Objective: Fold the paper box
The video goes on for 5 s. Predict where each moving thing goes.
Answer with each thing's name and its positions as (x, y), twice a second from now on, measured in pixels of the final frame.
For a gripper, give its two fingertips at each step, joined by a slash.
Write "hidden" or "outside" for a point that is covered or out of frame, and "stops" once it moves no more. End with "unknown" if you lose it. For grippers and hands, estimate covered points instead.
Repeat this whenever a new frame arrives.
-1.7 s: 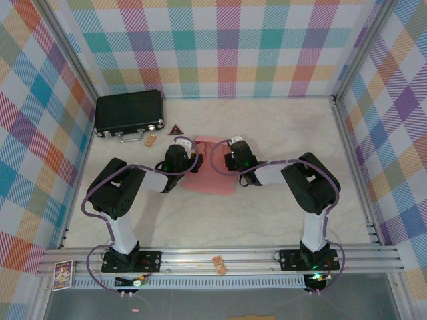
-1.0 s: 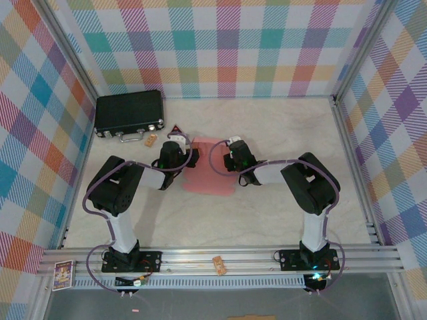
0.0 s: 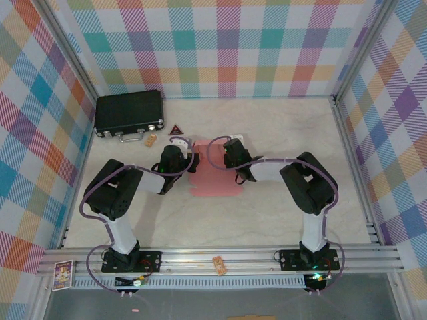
pink paper box: (213, 168) (216, 169) (218, 170) (220, 171) (220, 172) (218, 175) (216, 177) stops
robot's left gripper: (196, 155)/(198, 155) (197, 160)/(199, 160) (197, 160)/(199, 160) (197, 160)/(200, 161) (198, 161)/(201, 162) (198, 161)/(201, 162) (198, 162)/(201, 162) (198, 162)/(200, 163) (199, 163)/(201, 163) (202, 160)/(204, 161) (205, 158)/(207, 159)
robot's right gripper: (231, 156)/(233, 155) (232, 156)/(234, 156) (233, 155)/(235, 155) (233, 154)/(236, 155) (232, 161)/(240, 161) (231, 167)/(244, 165) (229, 173)/(242, 169) (233, 174)/(250, 170) (234, 170)/(251, 164) (236, 142)/(249, 139) (225, 150)/(235, 149)

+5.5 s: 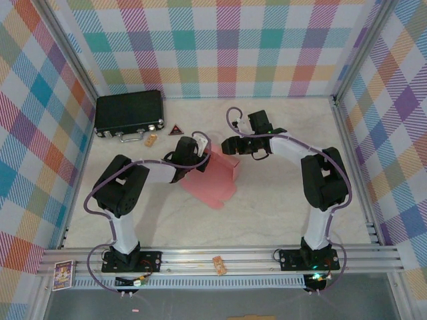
pink paper box: (211, 175) (212, 173) (213, 171) (214, 170) (215, 170) (216, 171) (216, 171) (216, 171) (213, 170) (211, 168) (211, 166)
robot's left gripper: (206, 155)/(208, 156) (207, 153)/(208, 154) (207, 151)/(208, 152) (205, 153)/(209, 154) (204, 155)/(210, 158) (201, 160)/(207, 163) (194, 156)/(201, 159) (195, 155)/(200, 157) (202, 151)/(206, 153) stops

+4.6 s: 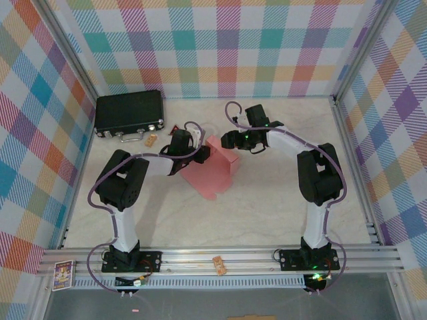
pink paper box: (210, 167) (211, 166) (211, 161) (211, 161) (211, 161) (211, 159) (210, 158) (210, 156) (209, 154) (210, 153) (218, 158)
robot's left gripper: (205, 149)/(209, 150) (200, 151)/(207, 153) (179, 155)/(190, 154) (177, 182)/(187, 176) (182, 181)/(186, 177) (187, 170)/(191, 167) (177, 163)/(185, 158) (183, 172)/(190, 167) (189, 154)/(189, 154) (192, 144)/(193, 145) (208, 149)/(210, 152)
robot's right gripper: (222, 145)/(232, 146) (226, 142)/(237, 143) (230, 141)/(242, 142) (230, 141)/(242, 142) (230, 141)/(242, 142) (231, 141)/(243, 142) (231, 141)/(243, 142) (231, 141)/(243, 142) (239, 142)/(253, 143) (264, 151)/(277, 155) (260, 155)/(272, 159)

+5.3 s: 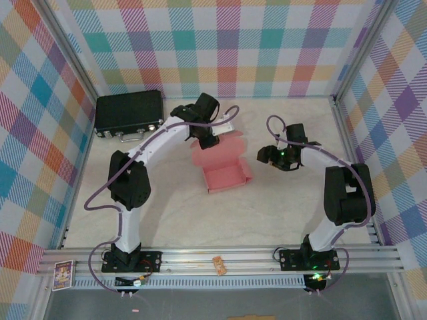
robot's left gripper: (213, 139)/(214, 142) (219, 128)/(222, 142) (201, 109)/(218, 130) (170, 172)/(191, 172) (182, 175)/(200, 171) (195, 173)/(208, 170) (200, 172)/(210, 170) (205, 174)/(214, 171) (208, 175)/(216, 172) stops
robot's right gripper: (259, 159)/(270, 164) (255, 162)/(266, 167) (257, 168)/(266, 173) (250, 175)/(257, 181) (243, 174)/(249, 179) (240, 171)/(245, 176) (236, 171)/(243, 175) (238, 173)/(244, 176) (243, 176)/(247, 177) (246, 176)/(249, 177) (246, 176)/(252, 177)

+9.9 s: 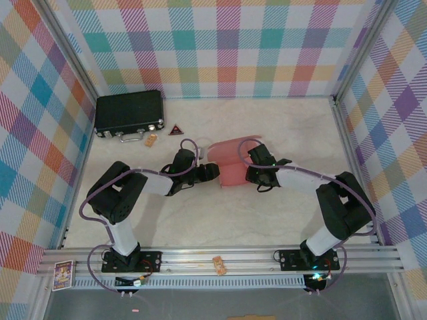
pink paper box: (236, 160) (236, 160) (236, 160) (236, 158) (238, 155) (237, 152) (235, 149) (234, 145) (234, 144) (236, 146) (239, 148)
robot's right gripper: (251, 175)/(260, 177) (251, 170)/(261, 173) (252, 169)/(261, 171) (250, 164)/(257, 166) (255, 166)/(258, 166) (255, 163)/(257, 164) (254, 161)/(255, 161) (252, 158)/(254, 158) (251, 158)/(253, 158) (251, 161)/(254, 160) (254, 166)/(260, 165)

